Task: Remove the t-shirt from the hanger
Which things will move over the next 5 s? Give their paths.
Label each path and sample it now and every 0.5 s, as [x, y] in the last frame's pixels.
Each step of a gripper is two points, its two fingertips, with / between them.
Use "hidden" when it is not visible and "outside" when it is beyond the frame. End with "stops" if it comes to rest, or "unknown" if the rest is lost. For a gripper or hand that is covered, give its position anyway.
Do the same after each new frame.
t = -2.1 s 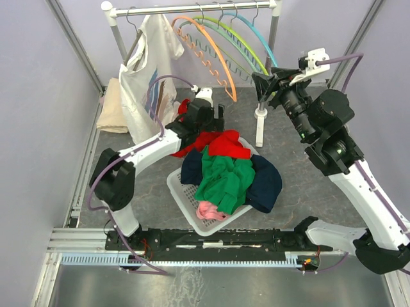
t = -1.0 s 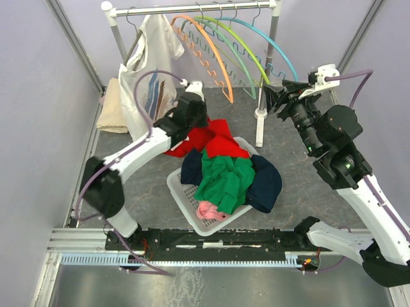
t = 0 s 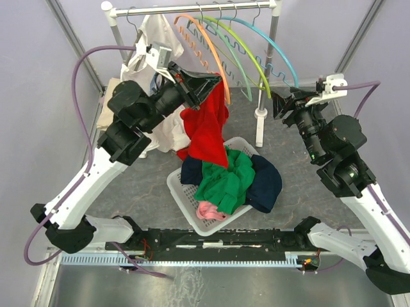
red t-shirt: [205, 123] [216, 124] [211, 152] [212, 157] [212, 158] [213, 159] [208, 150] [212, 138] [219, 131] [223, 156] [224, 166]
robot's left gripper: [221, 76]/[221, 76] [226, 79]/[226, 79] [227, 121]/[227, 121] [213, 133]/[228, 136] [205, 147]/[225, 150] [212, 148]/[213, 149] [213, 134]/[213, 134] [224, 120]/[225, 121] [223, 96]/[224, 97] [230, 136]/[231, 136] [237, 172]/[238, 172]
robot's right gripper: [273, 90]/[290, 87] [276, 91]/[293, 89] [277, 93]/[294, 91] [277, 94]/[294, 92] [276, 95]/[292, 92] [275, 95]/[292, 93] [275, 96]/[292, 94] [276, 96]/[292, 94] [283, 96]/[299, 95] stops

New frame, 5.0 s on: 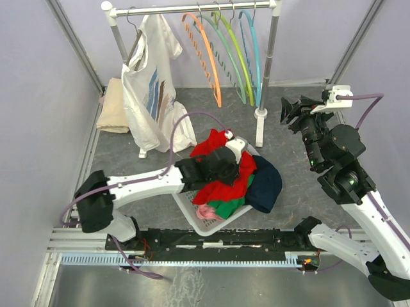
robot's left gripper: [237, 174]/[238, 174] [238, 181]/[239, 182] [226, 165]/[244, 175] [201, 132]/[225, 138] [152, 83]/[185, 80] [120, 59]/[151, 54] [116, 58]/[142, 52] [126, 49]/[143, 46] [131, 47]/[145, 45] [133, 51]/[144, 49] [129, 55]/[144, 52]
robot's right gripper: [284, 96]/[300, 96] [283, 96]/[299, 96] [280, 97]/[297, 96] [280, 97]/[296, 96] [275, 99]/[291, 97] [273, 99]/[289, 96] [270, 98]/[286, 96] stops

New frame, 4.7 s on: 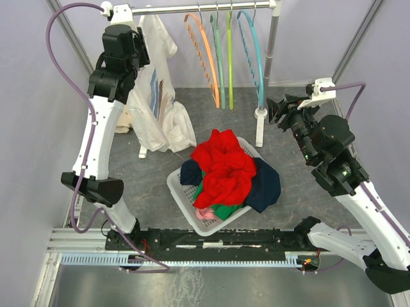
robot's left gripper: [132, 52]/[143, 50] [121, 57]/[139, 53] [112, 73]/[131, 69] [122, 89]/[133, 87] [126, 87]/[127, 87] [124, 87]/[125, 87] [124, 87]/[127, 86] [122, 89]/[129, 87] [116, 94]/[125, 92] [117, 97]/[123, 95] [117, 96]/[117, 96]
robot's right gripper: [269, 97]/[285, 95] [269, 97]/[285, 94] [266, 97]/[281, 94] [264, 97]/[280, 94] [264, 97]/[280, 94] [264, 97]/[280, 94] [264, 97]/[279, 94] [264, 97]/[279, 94] [258, 97]/[273, 94] stops

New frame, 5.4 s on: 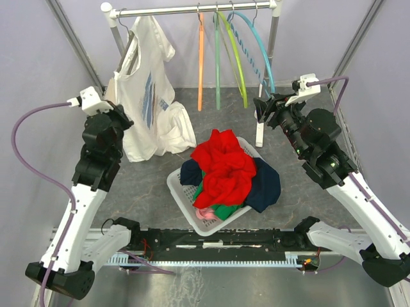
white printed t-shirt: [151, 94] [151, 94] [151, 95] [151, 95] [151, 97] [151, 101] [152, 102] [156, 105] stops
robot's left gripper: [120, 106]/[120, 106] [123, 110]/[123, 110] [120, 113]/[120, 113] [119, 116]/[119, 116] [123, 116]/[123, 116] [126, 119]/[126, 119] [126, 118]/[135, 111] [128, 99]/[139, 92] [126, 79]/[139, 73] [116, 76]/[128, 69] [110, 72]/[118, 67]

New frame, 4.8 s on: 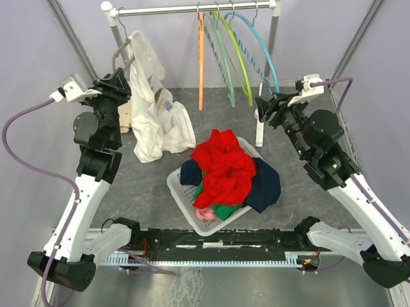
robot's left gripper: [110, 73]/[120, 68] [112, 68]/[117, 66] [112, 65]/[113, 64] [116, 64]/[117, 64] [112, 61]/[113, 61] [108, 63]/[120, 61] [109, 57]/[127, 53] [121, 56]/[138, 53] [120, 60]/[132, 58] [119, 58]/[131, 56] [112, 46]/[124, 44]

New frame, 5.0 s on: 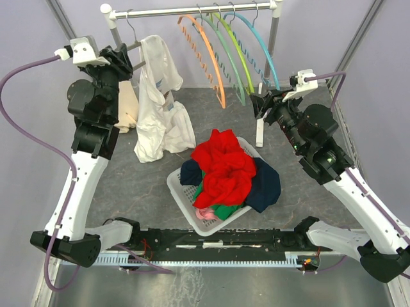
grey hanger: [136, 52] [138, 51] [141, 50] [142, 50] [144, 49] [147, 49] [149, 49] [147, 49] [148, 49] [151, 48] [151, 47]
robot's left gripper: [112, 46]/[125, 44] [118, 50]/[134, 47] [116, 47]/[134, 44] [124, 52]/[141, 50] [133, 53]/[150, 51] [136, 48]/[152, 46] [140, 48]/[156, 47] [142, 51]/[158, 49] [146, 52]/[162, 51] [146, 61]/[161, 60] [133, 64]/[149, 62]
robot's right gripper: [252, 94]/[267, 90] [252, 94]/[267, 90] [252, 94]/[267, 91] [253, 94]/[268, 91] [251, 94]/[266, 91] [220, 70]/[233, 61] [183, 71]/[194, 61] [170, 62]/[180, 54] [166, 53]/[174, 48] [170, 51]/[171, 50] [173, 51]/[173, 51]

